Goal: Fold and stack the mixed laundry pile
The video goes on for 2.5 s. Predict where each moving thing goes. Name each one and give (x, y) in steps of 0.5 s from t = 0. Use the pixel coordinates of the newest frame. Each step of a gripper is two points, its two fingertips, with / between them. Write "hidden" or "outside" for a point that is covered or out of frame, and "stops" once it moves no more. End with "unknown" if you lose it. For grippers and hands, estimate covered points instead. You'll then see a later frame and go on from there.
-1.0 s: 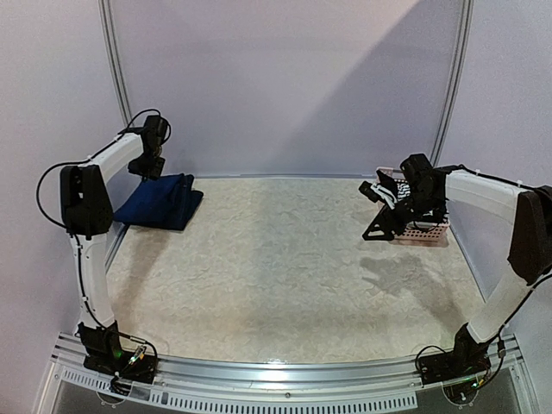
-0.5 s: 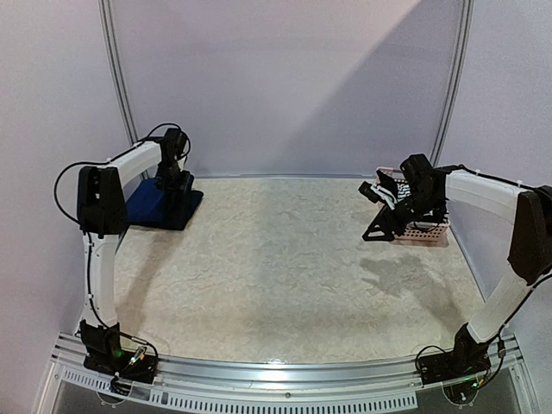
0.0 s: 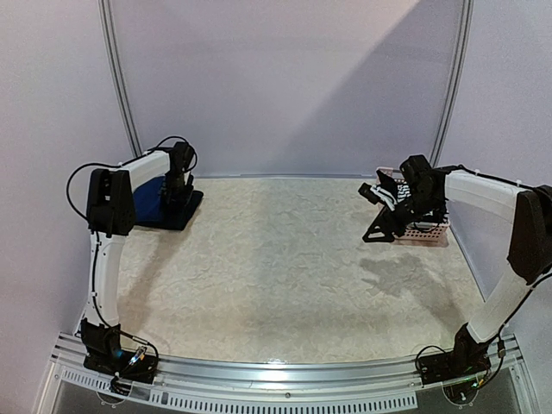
robot's left gripper: (171, 203)/(182, 206) (166, 178)/(181, 183) (160, 198)/(174, 203) (168, 205)/(168, 205) (174, 198)/(174, 199) (175, 196)/(185, 201)

